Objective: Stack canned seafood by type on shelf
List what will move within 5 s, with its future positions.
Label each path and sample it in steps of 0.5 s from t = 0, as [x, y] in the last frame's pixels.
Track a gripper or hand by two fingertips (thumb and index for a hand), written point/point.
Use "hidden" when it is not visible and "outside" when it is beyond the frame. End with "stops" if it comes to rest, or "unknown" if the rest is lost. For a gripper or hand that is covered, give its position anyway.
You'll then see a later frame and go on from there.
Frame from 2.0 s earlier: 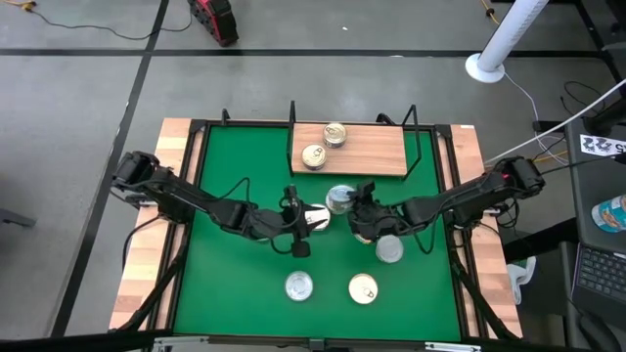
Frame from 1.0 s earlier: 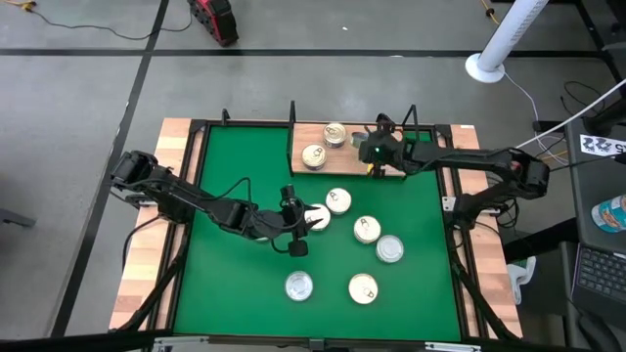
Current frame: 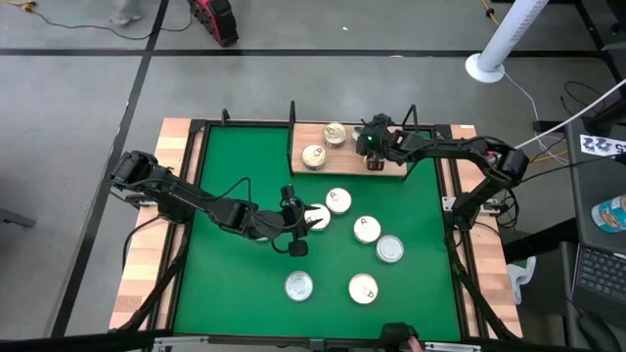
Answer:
robot's left gripper: [321, 210]/[323, 219] [321, 210]/[323, 219] [321, 210]/[323, 219] [321, 210]/[323, 219] [324, 222]/[324, 231] [321, 231]/[321, 240] [319, 228]/[319, 236] [319, 225]/[318, 233] [317, 226]/[316, 234] [317, 228]/[317, 229] [323, 229]/[323, 229]
robot's right gripper: [368, 145]/[370, 135] [368, 146]/[369, 134] [369, 146]/[371, 131] [372, 144]/[374, 129] [387, 150]/[389, 135] [360, 188]/[359, 171] [355, 231]/[346, 214] [354, 238]/[344, 222] [354, 239]/[344, 223] [351, 229]/[344, 212] [343, 225]/[337, 208]

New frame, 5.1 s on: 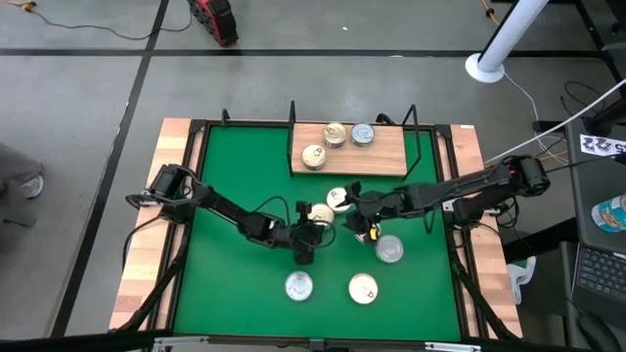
gold-lid can: [320, 217] [321, 212] [323, 212] [323, 212] [322, 212] [321, 211] [322, 212] [324, 215] [326, 216] [326, 217] [331, 199]
robot's left gripper: [325, 228]/[325, 228] [326, 221]/[326, 221] [329, 219]/[329, 219] [329, 219]/[329, 219] [329, 219]/[329, 219] [329, 218]/[329, 218] [330, 216]/[330, 217] [331, 223]/[331, 223] [331, 226]/[331, 226] [326, 220]/[328, 228] [307, 203]/[310, 213]
robot's right gripper: [342, 223]/[335, 206] [340, 224]/[335, 208] [337, 221]/[333, 207] [336, 226]/[332, 211] [336, 224]/[332, 210] [334, 222]/[331, 207] [334, 222]/[331, 208] [331, 228]/[327, 213] [330, 229]/[327, 219] [331, 227]/[328, 217] [335, 211]/[333, 201]

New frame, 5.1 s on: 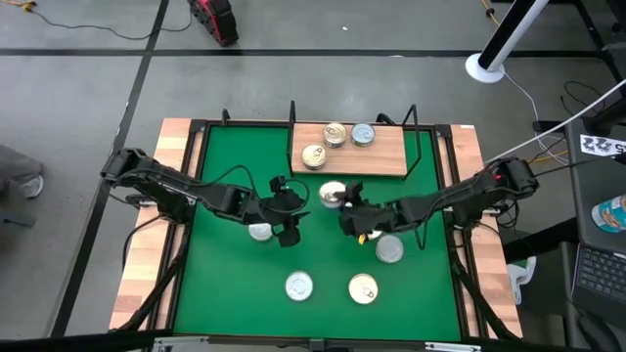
gold-lid can: [333, 195] [337, 151] [335, 131] [334, 128] [334, 127] [335, 128] stops
robot's right gripper: [336, 203]/[335, 193] [341, 157]/[341, 147] [340, 140]/[340, 129] [338, 136]/[339, 126] [337, 135]/[338, 125] [339, 137]/[341, 122] [340, 139]/[341, 123] [343, 141]/[341, 125] [344, 142]/[342, 125] [343, 139]/[341, 122] [350, 144]/[346, 127]

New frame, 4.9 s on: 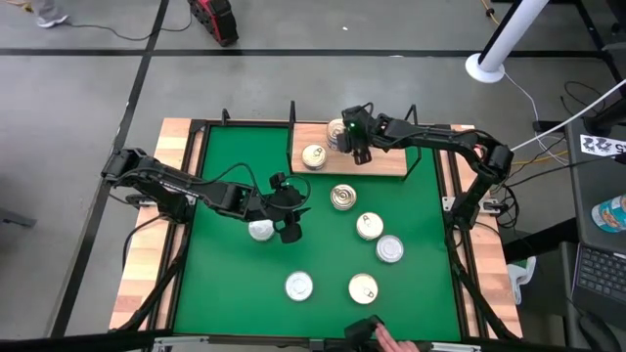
gold-lid can: [343, 197] [343, 197] [343, 197] [343, 197] [343, 197] [340, 197] [336, 193] [335, 193] [339, 192] [345, 187] [345, 174]
human hand: [379, 341]/[379, 325] [380, 348]/[384, 336] outside outside outside outside outside outside outside outside outside
robot's left gripper: [307, 199]/[310, 209] [308, 199]/[310, 209] [327, 202]/[329, 212] [336, 203]/[336, 211] [337, 204]/[336, 212] [337, 205]/[336, 209] [336, 206]/[336, 206] [336, 205]/[336, 205] [344, 202]/[344, 202] [352, 198]/[352, 198] [350, 183]/[350, 183]
robot's right gripper: [349, 143]/[346, 126] [356, 145]/[352, 129] [371, 177]/[367, 160] [368, 196]/[366, 179] [365, 210]/[361, 193] [356, 212]/[352, 195] [354, 211]/[350, 194] [355, 204]/[352, 186] [353, 209]/[349, 191] [354, 205]/[351, 188] [358, 199]/[356, 182]

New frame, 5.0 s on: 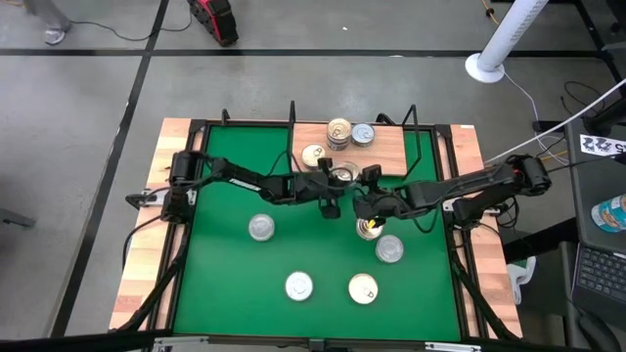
gold-lid can: [345, 174] [339, 161] [336, 157] stops
gold-lid can: [370, 226] [370, 226] [370, 226] [370, 226] [370, 226] [370, 226] [370, 226] [370, 226] [369, 226] [363, 217] [359, 214]
robot's left gripper: [350, 183]/[350, 183] [342, 166]/[342, 166] [340, 165]/[340, 168] [350, 183]/[351, 190] [356, 231]/[354, 238] [361, 235]/[358, 243] [369, 235]/[366, 242] [364, 235]/[360, 242] [362, 229]/[359, 236] [358, 229]/[358, 230] [356, 226]/[356, 226]
robot's right gripper: [358, 199]/[356, 182] [358, 199]/[356, 182] [358, 199]/[356, 182] [363, 202]/[362, 184] [368, 223]/[364, 205] [371, 239]/[368, 220] [376, 233]/[375, 213] [375, 234]/[375, 213] [375, 234]/[375, 214] [375, 235]/[375, 215] [370, 238]/[370, 219]

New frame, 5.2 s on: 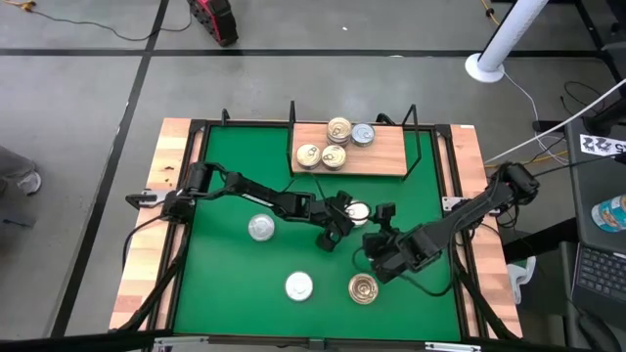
gold-lid can: [357, 213] [354, 215] [351, 218] [348, 220] stops
robot's right gripper: [368, 237]/[368, 219] [363, 237]/[365, 219] [356, 240]/[359, 222] [356, 241]/[358, 223] [357, 238]/[359, 221] [356, 240]/[359, 223] [354, 239]/[357, 222] [352, 236]/[355, 219] stops

